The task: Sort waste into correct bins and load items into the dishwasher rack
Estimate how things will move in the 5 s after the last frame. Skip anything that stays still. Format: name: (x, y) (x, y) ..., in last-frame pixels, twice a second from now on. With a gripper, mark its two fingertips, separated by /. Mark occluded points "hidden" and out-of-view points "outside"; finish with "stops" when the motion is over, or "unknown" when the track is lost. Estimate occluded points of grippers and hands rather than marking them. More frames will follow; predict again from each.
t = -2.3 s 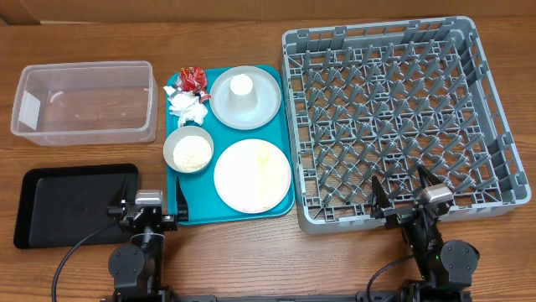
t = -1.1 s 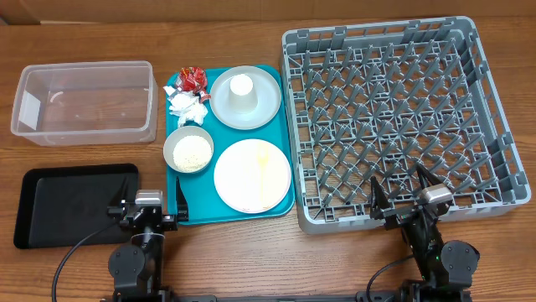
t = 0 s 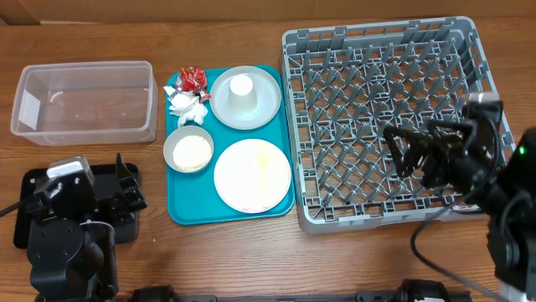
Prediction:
yellow plastic spoon: (264, 178) (264, 178) (264, 178) (265, 177) (263, 166) (273, 128) (311, 120) (304, 137) stops
robot's left gripper: (58, 175)/(119, 158) (53, 210)/(107, 180) (61, 223)/(112, 193) stops
robot's right gripper: (385, 129)/(425, 121) (266, 158)/(305, 148) (245, 167)/(271, 166) (256, 175)/(269, 175) (262, 162)/(265, 162) (280, 128)/(283, 128) (313, 121)/(317, 120) (293, 131)/(313, 126) (229, 167)/(247, 163) (233, 174)/(252, 170) (244, 175)/(249, 174)

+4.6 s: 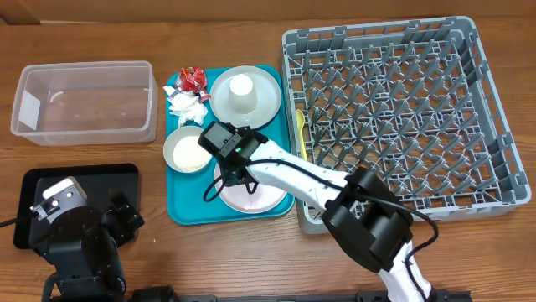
white plastic fork: (249, 177) (249, 175) (278, 134) (310, 125) (314, 178) stops
robot's right gripper: (234, 174)/(251, 170) (249, 176)/(253, 176) (257, 122)/(262, 121) (301, 117)/(314, 113) (262, 120)/(280, 114) (242, 80)/(271, 70) (227, 88)/(257, 75) (223, 107)/(251, 89) (221, 93)/(245, 77) (227, 95)/(246, 82) (247, 86)/(271, 71)

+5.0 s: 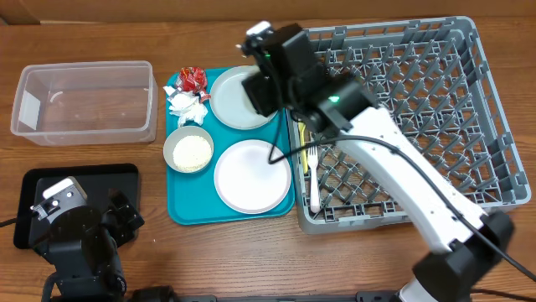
white cup: hidden (363, 95) (420, 118) (420, 123) (410, 133) stops
pale pink plate: (252, 176) (252, 176) (252, 176) (252, 176) (252, 176) (252, 176) (252, 176) (252, 176) (254, 174) (255, 174) (245, 156)
robot's right gripper: (247, 86)/(271, 71) (356, 72)/(383, 73) (419, 95)/(443, 103) (419, 101)/(444, 109) (419, 92)/(452, 104) (273, 123)/(290, 115) (223, 193)/(240, 181) (221, 205)/(233, 193) (226, 202)/(229, 199) (229, 201)/(229, 201) (217, 182)/(217, 182)

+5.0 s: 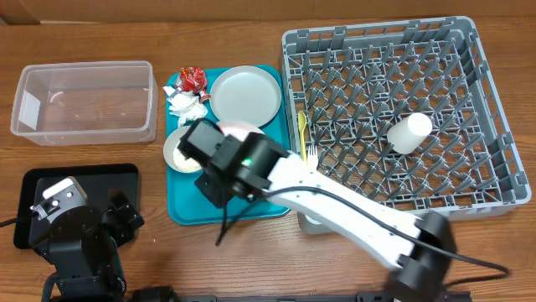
pale pink plate: (245, 156) (322, 88) (363, 65) (379, 68) (385, 70) (386, 74) stops
robot's right gripper: (217, 182)/(217, 182) (295, 108)/(295, 108) (366, 88)/(366, 88) (378, 82)/(378, 81) (380, 82)/(380, 82) (385, 73)/(394, 65) (264, 111)/(277, 92) (239, 140)/(245, 119) (242, 127)/(247, 111) (243, 133)/(247, 120) (245, 131)/(247, 124)

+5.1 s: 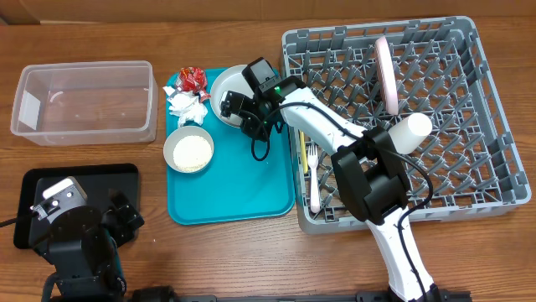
grey plate: (245, 96) (247, 90) (245, 83) (240, 41) (331, 47) (355, 60) (355, 77) (348, 90) (344, 96) (344, 94) (339, 78)
crumpled red foil wrapper: (192, 80) (194, 72) stops
robot's right gripper: (246, 130)/(247, 126) (241, 120)/(241, 119) (235, 111)/(235, 111) (227, 79)/(228, 79) (324, 61)/(324, 61) (348, 67)/(348, 67) (344, 76)/(351, 70) (313, 90)/(320, 85) (293, 102)/(305, 95) (300, 112)/(306, 109) (296, 89)/(296, 89)

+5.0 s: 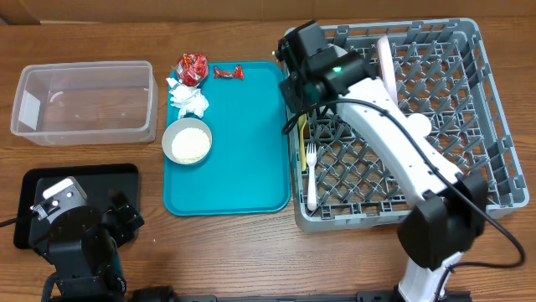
grey plate: (339, 78) (350, 67) (366, 68) (363, 78) (363, 85) (364, 88) stops
robot's left gripper: (61, 224)/(112, 193) (61, 224)/(112, 193) (61, 224)/(112, 193) (61, 224)/(112, 193) (61, 224)/(112, 193) (61, 224)/(112, 193) (61, 224)/(112, 193) (61, 224)/(112, 193) (61, 224)/(112, 193) (61, 224)/(112, 193) (125, 172)/(168, 157)
robot's right gripper: (296, 89)/(296, 89) (332, 66)/(332, 66) (354, 61)/(354, 61) (350, 66)/(351, 66) (351, 53)/(354, 53) (324, 102)/(325, 102) (239, 149)/(246, 144) (255, 150)/(263, 145) (423, 180)/(461, 160) (433, 201)/(492, 174) (425, 214)/(484, 189)

